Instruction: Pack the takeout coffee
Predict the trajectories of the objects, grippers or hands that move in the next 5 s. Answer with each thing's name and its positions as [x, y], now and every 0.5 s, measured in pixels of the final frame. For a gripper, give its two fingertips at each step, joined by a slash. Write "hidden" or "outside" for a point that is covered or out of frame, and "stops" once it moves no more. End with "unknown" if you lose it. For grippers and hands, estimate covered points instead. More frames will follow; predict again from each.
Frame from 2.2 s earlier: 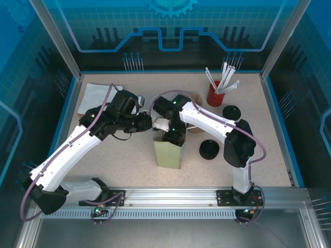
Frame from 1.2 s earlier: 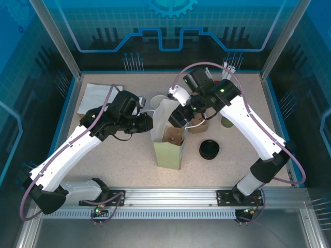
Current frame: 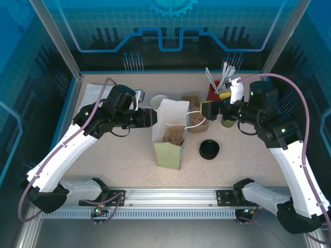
green paper bag with white handles: [170, 133] [170, 133] [170, 133] [170, 133] [170, 133] [170, 134] [170, 133] [167, 133] [164, 134] [161, 135] [160, 136]
brown pulp cup carrier: [174, 139] [174, 139] [174, 139] [174, 139] [174, 139] [174, 139] [171, 139] [167, 139] [163, 141] [159, 141] [158, 141]
robot's left gripper: [145, 119]/[156, 118] [134, 109]/[148, 110] [137, 94]/[152, 98] [154, 92]/[167, 101] [163, 95]/[172, 107] [167, 100]/[171, 106] [167, 103]/[167, 104] [156, 112]/[157, 113] [141, 112]/[142, 112] [133, 112]/[142, 112] [113, 109]/[134, 110]
robot's right gripper: [202, 103]/[220, 96] [212, 107]/[232, 105] [214, 114]/[234, 112] [216, 114]/[236, 113] [216, 115]/[236, 114] [217, 115]/[237, 114] [216, 117]/[236, 116] [218, 116]/[239, 116] [224, 117]/[245, 117] [230, 120]/[251, 122] [228, 123]/[248, 124]

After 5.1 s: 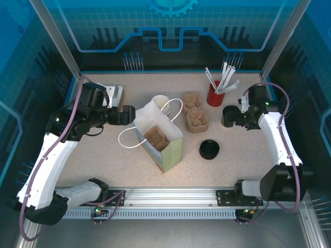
green coffee cup with black lid: [230, 116] [230, 116] [230, 116] [230, 116] [231, 115] [232, 114] [233, 113] [234, 112] [231, 116] [225, 113] [207, 114]
robot's left gripper: [111, 110]/[132, 112] [107, 115]/[128, 116] [108, 115]/[129, 116] [108, 115]/[129, 116] [109, 115]/[130, 116] [109, 115]/[130, 116] [109, 115]/[130, 116] [109, 115]/[130, 116] [114, 115]/[134, 117] [124, 114]/[142, 115] [130, 113]/[145, 113]
robot's right gripper: [228, 123]/[247, 124] [227, 121]/[245, 123] [225, 120]/[243, 121] [224, 119]/[242, 120] [223, 116]/[240, 116] [221, 115]/[238, 115] [222, 114]/[238, 114] [226, 112]/[242, 111] [224, 117]/[242, 115] [221, 113]/[239, 112] [205, 115]/[222, 111]

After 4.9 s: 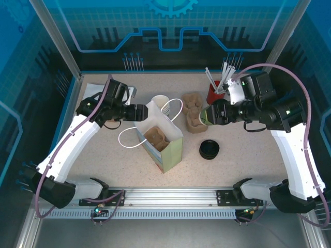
green coffee cup with black lid: [214, 113] [180, 117] [160, 121] [154, 129] [155, 135] [159, 139] [163, 139] [165, 140] [165, 141] stops
robot's left gripper: [130, 113]/[145, 113] [132, 113]/[144, 113] [133, 114]/[144, 114] [134, 116]/[143, 115] [135, 117]/[143, 116] [135, 119]/[143, 118] [134, 120]/[143, 119] [133, 120]/[143, 119] [131, 119]/[143, 119] stops
robot's right gripper: [209, 114]/[226, 111] [178, 120]/[193, 113] [154, 125]/[170, 116] [147, 135]/[162, 125] [145, 139]/[160, 129] [149, 144]/[163, 134] [156, 142]/[172, 133] [157, 143]/[172, 134] [159, 146]/[174, 137] [160, 148]/[174, 139] [161, 150]/[175, 141]

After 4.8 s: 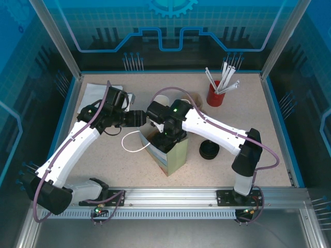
robot's right gripper: [160, 149]/[174, 140] [161, 151]/[175, 141] [162, 153]/[175, 143] [163, 154]/[176, 144] stops

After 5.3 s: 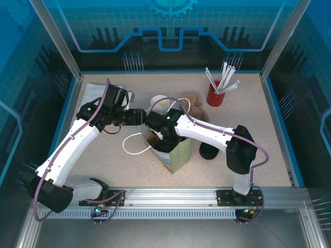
robot's right gripper: [164, 155]/[177, 145] [164, 155]/[177, 145] [165, 155]/[177, 145] [165, 155]/[177, 145] [166, 154]/[178, 144] [167, 154]/[179, 143] [166, 154]/[179, 143] [167, 154]/[181, 142] [164, 153]/[179, 141] [162, 150]/[177, 137] [160, 145]/[177, 132]

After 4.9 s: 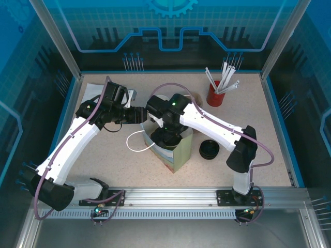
robot's left gripper: [134, 117]/[145, 116] [133, 117]/[146, 116] [133, 117]/[146, 117] [133, 117]/[146, 117] [133, 117]/[146, 117] [132, 117]/[147, 116] [122, 107]/[141, 106] [111, 102]/[131, 100] [106, 103]/[127, 100] stops
robot's right gripper: [161, 145]/[177, 133] [160, 142]/[177, 130] [159, 140]/[176, 128] [159, 137]/[177, 125] [160, 137]/[176, 126] [161, 132]/[176, 122] [178, 112]/[190, 107] [207, 105]/[217, 103] [217, 97]/[227, 97] [213, 95]/[222, 95] [213, 90]/[218, 90]

